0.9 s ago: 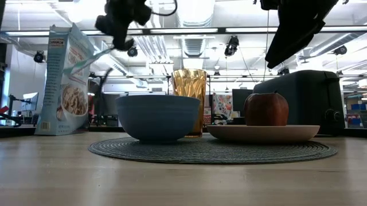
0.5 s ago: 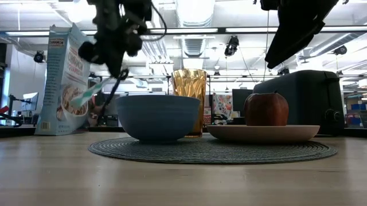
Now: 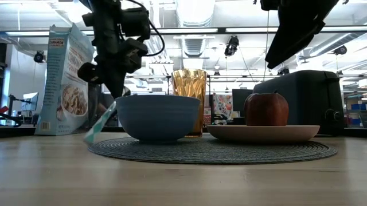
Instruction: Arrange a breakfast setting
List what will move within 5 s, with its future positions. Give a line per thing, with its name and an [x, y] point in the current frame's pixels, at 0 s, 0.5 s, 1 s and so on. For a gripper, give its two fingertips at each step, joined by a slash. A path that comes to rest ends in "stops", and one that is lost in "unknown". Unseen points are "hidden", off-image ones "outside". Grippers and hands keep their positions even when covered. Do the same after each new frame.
spoon with teal patterned handle: [106, 117] [110, 131] [102, 134] [96, 136] stops
robot's left gripper: [118, 99]/[118, 99] [119, 106]/[122, 105] [113, 101]/[118, 97] [125, 38]/[126, 30] [105, 54]/[103, 47] [104, 74]/[100, 66] [103, 74]/[99, 67] [102, 74]/[96, 68] [101, 68]/[94, 61] [87, 56]/[77, 48] [76, 55]/[67, 47]
robot's right gripper: [268, 61]/[270, 68] [267, 61]/[270, 68] [267, 61]/[270, 68] [266, 60]/[269, 68] [267, 26]/[270, 44] [271, 18]/[277, 40] [288, 61]/[296, 78] [288, 58]/[294, 73] [292, 20]/[295, 41] outside/[300, 23] outside/[301, 20]

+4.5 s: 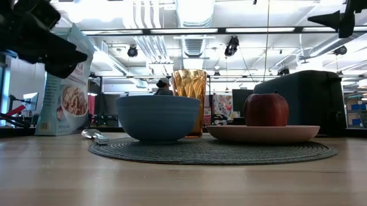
robot's left gripper: [87, 56]/[77, 48] [76, 55]/[67, 47] [76, 34]/[65, 24] stops

